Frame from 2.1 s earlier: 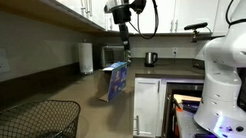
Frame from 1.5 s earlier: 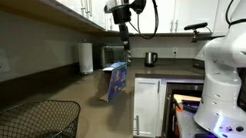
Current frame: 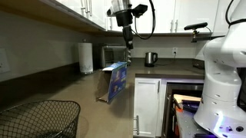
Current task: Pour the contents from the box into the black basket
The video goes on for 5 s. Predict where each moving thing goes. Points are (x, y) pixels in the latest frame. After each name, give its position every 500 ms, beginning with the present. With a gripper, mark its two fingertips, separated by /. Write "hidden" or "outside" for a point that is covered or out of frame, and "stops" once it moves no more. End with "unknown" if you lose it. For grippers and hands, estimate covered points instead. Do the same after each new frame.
gripper: (129, 48)/(131, 49) (128, 50)/(136, 50) (128, 52)/(137, 51) (125, 58)/(136, 58) (120, 57)/(132, 57) (117, 61)/(129, 61) (117, 62)/(130, 62) (115, 68)/(128, 68) (115, 72)/(125, 72) (116, 72)/(122, 72) (120, 73)/(124, 73)

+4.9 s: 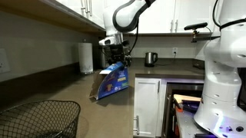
blue cardboard box: (110, 81) (113, 79) (115, 75) (114, 72) (114, 69) (113, 64) (109, 57) (102, 56) (95, 57) (91, 61) (89, 65)
gripper: (119, 73)/(123, 73) (122, 71)/(127, 71) (123, 66)/(127, 65) (122, 62)/(126, 61) (122, 59)/(127, 58) (123, 52)/(129, 51) (119, 43)/(125, 43) (114, 42)/(120, 42) (109, 44)/(115, 43) (104, 44)/(110, 43) (101, 46)/(107, 45)

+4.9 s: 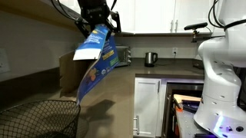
blue cardboard box: (90, 64) (84, 69) (85, 73) (88, 74) (85, 73) (82, 74) (82, 80) (85, 83) (84, 81) (86, 78) (90, 76)
black wire basket: (39, 123) (39, 123) (42, 122) (46, 121) (44, 122) (42, 123) (44, 120) (52, 117) (54, 118) (57, 119) (58, 119)
gripper: (102, 45)/(108, 44) (97, 48)/(103, 47) (95, 51)/(101, 50) (97, 52)/(103, 51) (96, 50)/(102, 49) (95, 49)/(101, 48) (95, 52)/(101, 50) (95, 58)/(101, 56) (95, 57)/(101, 56) (96, 54)/(102, 53) (99, 48)/(105, 48)

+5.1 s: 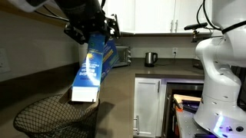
blue cardboard box: (91, 76) (91, 74) (89, 74) (87, 74) (85, 76) (83, 76) (80, 76) (78, 75) (77, 72) stops
black wire basket: (58, 119) (58, 119) (59, 119) (58, 119) (57, 120) (57, 120) (57, 120) (56, 121) (55, 123) stops
blue snack packet: hidden hidden hidden hidden hidden hidden hidden (62, 133) (52, 131) (48, 130) (48, 130)
blue and silver snack packet: hidden hidden hidden hidden hidden hidden hidden hidden (72, 129) (83, 132) (88, 133)
gripper: (99, 47)/(105, 46) (96, 45)/(103, 45) (94, 46)/(100, 45) (90, 44)/(99, 43) (88, 44)/(99, 42) (86, 43)/(101, 42) (87, 42)/(99, 41) (82, 38)/(99, 37) (84, 36)/(97, 35) (81, 35)/(98, 34) (81, 34)/(96, 34)

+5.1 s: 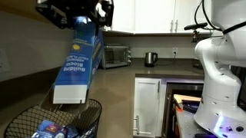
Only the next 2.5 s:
blue cardboard box: (76, 70) (88, 87) (99, 94) (109, 100) stops
gripper: (82, 34)/(96, 34) (74, 33)/(102, 32) (73, 32)/(102, 31) (73, 29)/(104, 29) (88, 32)/(112, 28) (97, 28)/(120, 25)

